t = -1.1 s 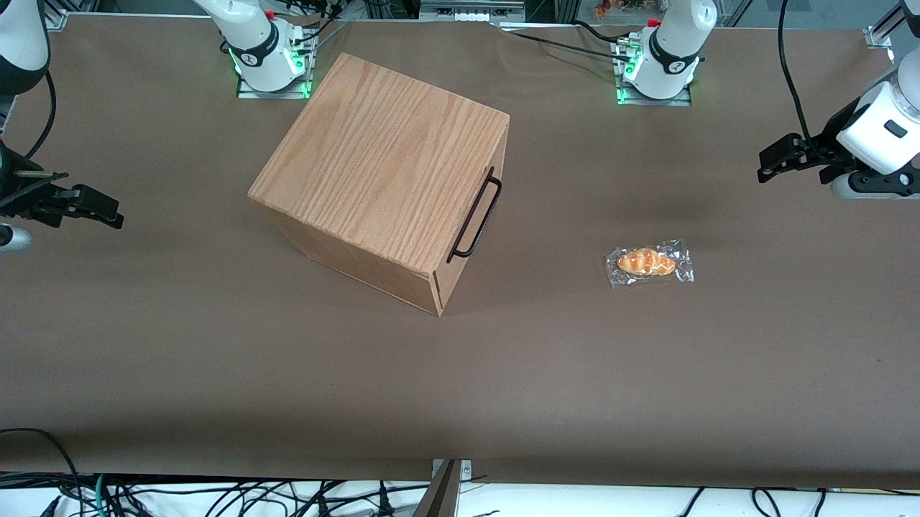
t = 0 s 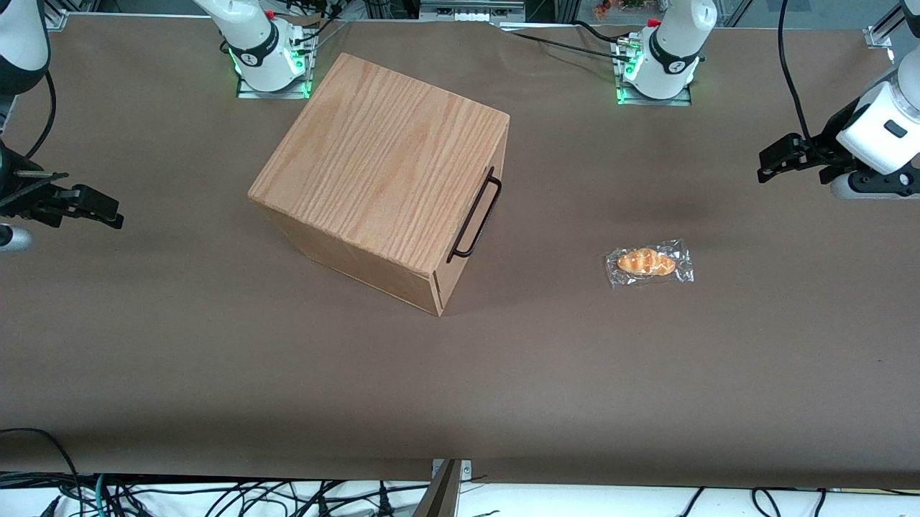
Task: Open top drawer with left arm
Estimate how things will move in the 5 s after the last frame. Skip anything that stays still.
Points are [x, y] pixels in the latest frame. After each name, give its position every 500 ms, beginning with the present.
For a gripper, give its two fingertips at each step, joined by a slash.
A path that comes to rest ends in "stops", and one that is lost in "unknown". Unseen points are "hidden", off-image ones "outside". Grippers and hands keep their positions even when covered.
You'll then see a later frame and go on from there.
wooden top drawer with black handle: [401, 182] [401, 182] [401, 182] [401, 182] [401, 182] [401, 182] [401, 182] [401, 182] [401, 182] [405, 184] [422, 191]
gripper: [762, 177]/[819, 177] [761, 177]/[818, 177] [755, 172]/[811, 172] [681, 175]/[731, 183] [587, 182]/[635, 201] [524, 207]/[568, 229] [482, 205]/[521, 230] [482, 212]/[519, 239] [479, 215]/[515, 241] [483, 220]/[519, 245] [501, 229]/[537, 255]

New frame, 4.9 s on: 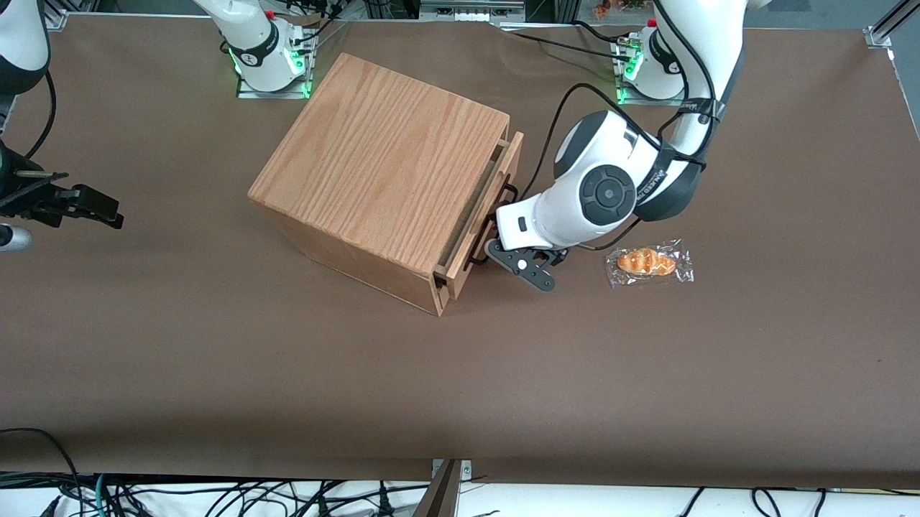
wooden top drawer with black handle: [415, 188] [443, 200] [455, 205] [472, 212] [482, 216] stops
gripper: [497, 227]/[533, 253] [526, 244]/[563, 268] [537, 250]/[575, 273] [549, 253]/[586, 275] [563, 261]/[601, 281] [564, 261]/[603, 282] [592, 220]/[634, 245] [700, 202]/[753, 222] [734, 204]/[793, 213] [754, 190]/[813, 194] [751, 187]/[809, 191]

